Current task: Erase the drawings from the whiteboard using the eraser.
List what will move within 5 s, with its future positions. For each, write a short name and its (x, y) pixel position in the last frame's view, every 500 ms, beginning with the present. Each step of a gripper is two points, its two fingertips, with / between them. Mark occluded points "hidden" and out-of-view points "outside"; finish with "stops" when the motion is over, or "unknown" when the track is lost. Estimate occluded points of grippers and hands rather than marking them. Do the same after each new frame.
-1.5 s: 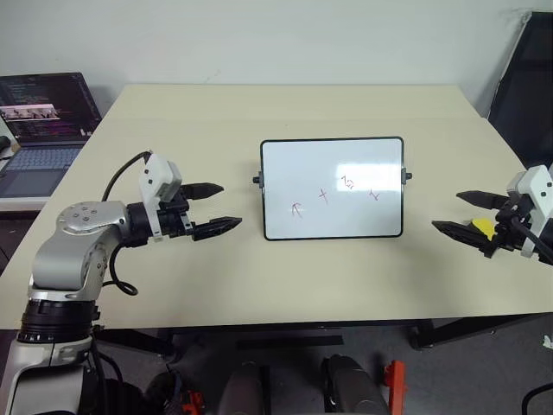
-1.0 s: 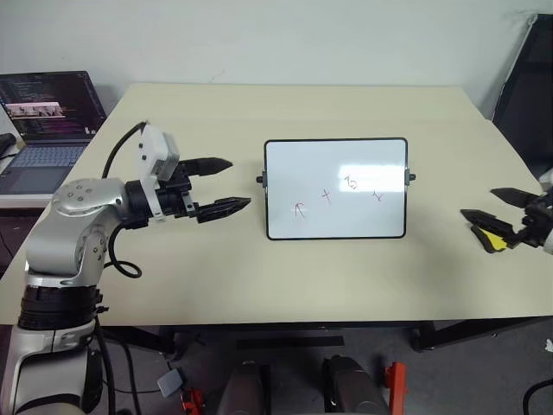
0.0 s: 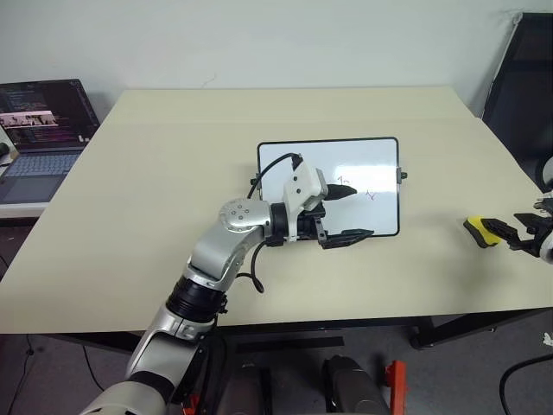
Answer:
yellow and black eraser: (483, 232) (483, 232) (483, 232) (441, 220) (374, 204) (306, 188) (289, 215) (303, 224) (360, 178) (416, 177) (447, 181)
left gripper: (357, 191)/(374, 232) (360, 197)/(377, 238) (364, 202)/(380, 244) (336, 205)/(353, 245) (288, 207)/(307, 243) (239, 209)/(261, 242) (240, 204)/(262, 237) (238, 198)/(259, 230) (219, 204)/(239, 235) (238, 189)/(256, 226) (247, 186)/(264, 224)
right gripper: (513, 214)/(480, 220) (501, 222)/(476, 224) (489, 229)/(471, 229) (445, 219)/(431, 221) (378, 201)/(365, 206) (311, 182)/(299, 192) (294, 209)/(283, 220) (308, 218)/(297, 230) (366, 174)/(350, 187) (422, 174)/(407, 188) (453, 177)/(436, 192)

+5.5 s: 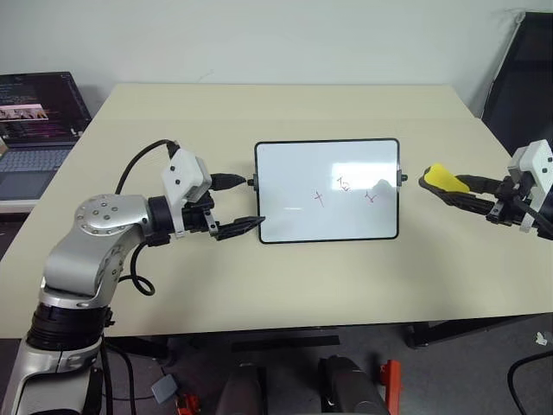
yellow and black eraser: (444, 181) (428, 176) (322, 165) (318, 192) (332, 226) (448, 163) (461, 173) (457, 176) (372, 151) (355, 167) (336, 190)
right gripper: (450, 176)/(434, 192) (435, 171)/(418, 187) (328, 160)/(314, 172) (325, 187)/(313, 198) (338, 219)/(325, 232) (455, 157)/(439, 174) (467, 169)/(451, 184) (463, 171)/(448, 188) (378, 147)/(363, 161) (362, 163)/(348, 175) (343, 185)/(330, 198)

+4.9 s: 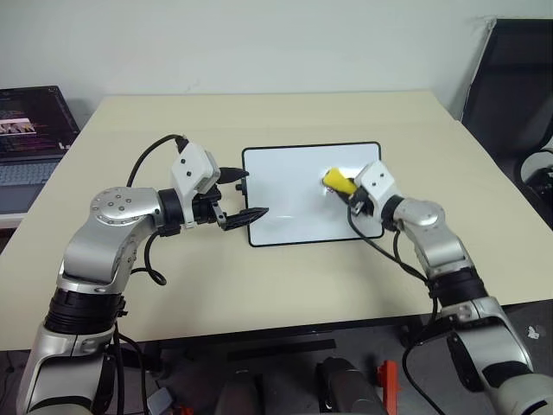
yellow and black eraser: (340, 182) (321, 221) (347, 165) (426, 162) (471, 170) (462, 173) (394, 163) (364, 208) (369, 211) (369, 204) (412, 206)
left gripper: (250, 174)/(269, 209) (250, 174)/(269, 209) (254, 176)/(273, 212) (252, 173)/(270, 209) (250, 173)/(269, 210) (250, 173)/(269, 210) (254, 174)/(272, 210) (256, 175)/(274, 211) (256, 176)/(273, 211) (259, 176)/(277, 211) (276, 183)/(292, 220)
right gripper: (347, 178)/(334, 190) (327, 214)/(314, 227) (354, 162)/(341, 174) (433, 156)/(416, 173) (477, 165)/(461, 182) (468, 168)/(452, 184) (401, 158)/(385, 171) (371, 201)/(358, 215) (376, 205)/(363, 218) (376, 198)/(363, 210) (419, 204)/(405, 212)

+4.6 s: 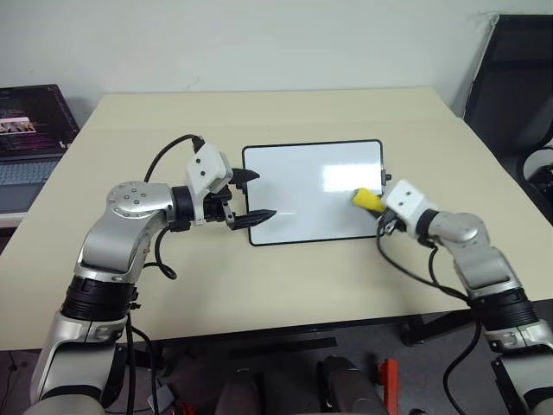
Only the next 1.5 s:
yellow and black eraser: (369, 202) (423, 207) (476, 213) (467, 223)
left gripper: (260, 176)/(277, 211) (280, 185)/(296, 222) (300, 195)/(314, 233) (262, 168)/(283, 203)
right gripper: (376, 197)/(363, 208) (429, 206)/(416, 213) (483, 215)/(469, 218) (491, 197)/(458, 201)

